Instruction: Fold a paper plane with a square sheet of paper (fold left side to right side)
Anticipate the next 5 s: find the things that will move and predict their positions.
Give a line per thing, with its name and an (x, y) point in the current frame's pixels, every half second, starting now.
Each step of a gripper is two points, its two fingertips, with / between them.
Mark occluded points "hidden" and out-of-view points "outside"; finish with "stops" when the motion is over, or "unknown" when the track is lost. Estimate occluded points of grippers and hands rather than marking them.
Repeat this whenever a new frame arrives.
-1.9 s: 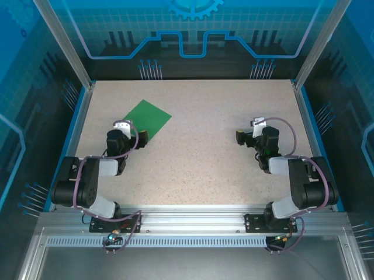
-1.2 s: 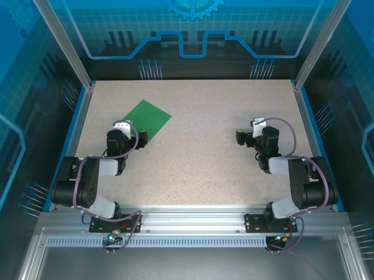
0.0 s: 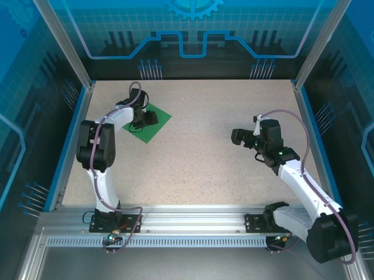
green square paper sheet: (146, 121) (146, 121) (159, 129) (182, 141) (192, 145) (192, 145) (192, 145) (191, 145) (198, 136) (205, 125) (204, 125)
robot's left gripper: (144, 125)/(154, 122) (146, 126)/(155, 124) (159, 136)/(168, 133) (189, 150)/(197, 147) (182, 145)/(190, 141) (175, 145)/(183, 141) (176, 145)/(185, 141) (179, 145)/(187, 141) (171, 137)/(180, 132) (170, 112)/(178, 113) (185, 112)/(187, 119)
robot's right gripper: (236, 132)/(255, 135) (237, 134)/(256, 137) (237, 135)/(257, 138) (236, 138)/(256, 142) (225, 145)/(244, 150) (206, 139)/(225, 144) (200, 144)/(219, 148) (196, 146)/(207, 147) (198, 139)/(203, 138) (210, 127)/(213, 124) (210, 129)/(212, 125)

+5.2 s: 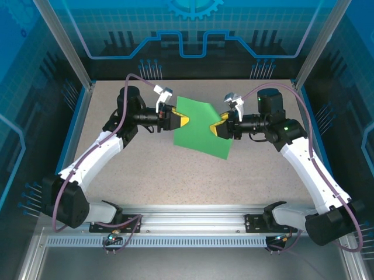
green square paper sheet: (202, 127) (205, 132) (197, 152) (195, 155) (194, 155) (195, 154) (195, 153) (197, 152) (200, 152) stops
robot's left gripper: (188, 117)/(189, 120) (189, 125)/(189, 125) (182, 151)/(182, 151) (180, 150)/(180, 150) (179, 149)/(179, 149) (181, 148)/(181, 148) (182, 147)/(182, 147) (186, 144)/(192, 141) (196, 142)/(201, 139) stops
robot's right gripper: (211, 128)/(213, 123) (225, 123)/(240, 117) (222, 134)/(234, 133) (212, 143)/(218, 144) (207, 139)/(213, 140) (205, 143)/(210, 144) (205, 144)/(210, 145) (205, 144)/(210, 145) (204, 143)/(210, 145) (206, 137)/(214, 139) (210, 137)/(215, 140)

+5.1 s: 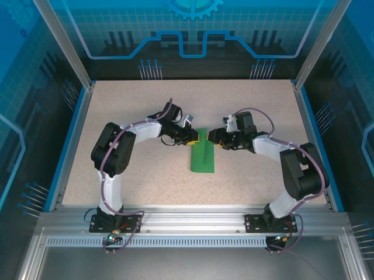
robot's left gripper: (198, 142)/(199, 141) (198, 142)/(199, 141) (188, 141)/(195, 139) (190, 152)/(198, 151) stops
robot's right gripper: (207, 138)/(213, 142) (201, 143)/(203, 144) (207, 147)/(207, 147) (209, 148)/(209, 148) (213, 145)/(219, 147) (225, 141)/(238, 146) (227, 139)/(242, 145) stops

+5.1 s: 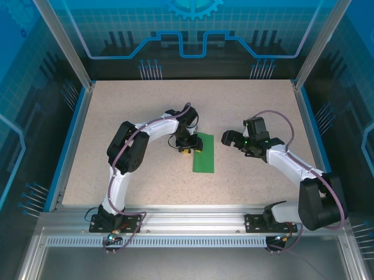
robot's left gripper: (190, 154)/(199, 153) (190, 154)/(199, 153) (190, 154)/(199, 153) (190, 154)/(199, 153) (190, 154)/(200, 153) (190, 154)/(200, 153) (190, 154)/(200, 153) (190, 154)/(200, 153) (190, 153)/(200, 153) (191, 150)/(202, 150) (201, 150)/(204, 150)
robot's right gripper: (225, 139)/(242, 145) (224, 140)/(241, 146) (224, 140)/(241, 147) (224, 141)/(240, 148) (220, 143)/(236, 149) (220, 143)/(236, 149) (218, 147)/(224, 149) (210, 150)/(210, 150) stops

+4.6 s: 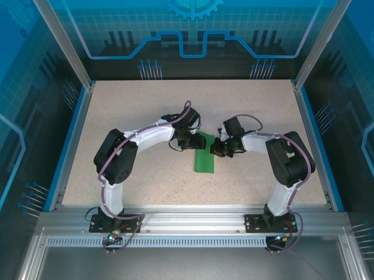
robot's left gripper: (193, 148)/(203, 148) (201, 152)/(204, 151) (198, 154)/(200, 154) (193, 154)/(195, 153) (194, 149)/(197, 149) (200, 154)/(202, 154) (199, 156)/(202, 155) (200, 155)/(202, 155) (200, 156)/(202, 156) (197, 165)/(200, 165) (193, 175)/(196, 176)
robot's right gripper: (211, 153)/(211, 153) (211, 153)/(211, 153) (211, 153)/(211, 153) (211, 153)/(211, 153) (211, 153)/(211, 153) (211, 153)/(211, 153) (213, 150)/(213, 150) (205, 140)/(205, 140) (204, 144)/(204, 144) stops

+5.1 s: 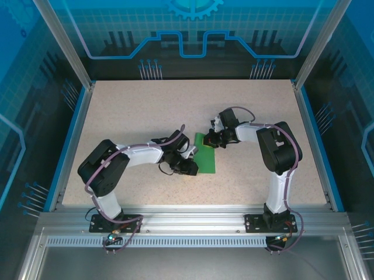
robot's left gripper: (193, 174)/(196, 175) (199, 154)/(203, 154) (198, 156)/(202, 156) (199, 156)/(202, 156) (199, 156)/(203, 156) (199, 152)/(203, 152) (198, 151)/(201, 151) (197, 145)/(200, 144) (196, 136)/(199, 135) (194, 132)/(198, 131) (187, 125)/(191, 124)
robot's right gripper: (204, 144)/(204, 144) (204, 144)/(204, 144) (203, 141)/(206, 142) (213, 149)/(213, 149) (209, 164)/(209, 164) (209, 164)/(209, 164) (209, 165)/(209, 165) (210, 165)/(210, 165) (210, 165)/(210, 165) (210, 165)/(210, 165) (206, 162)/(207, 162)

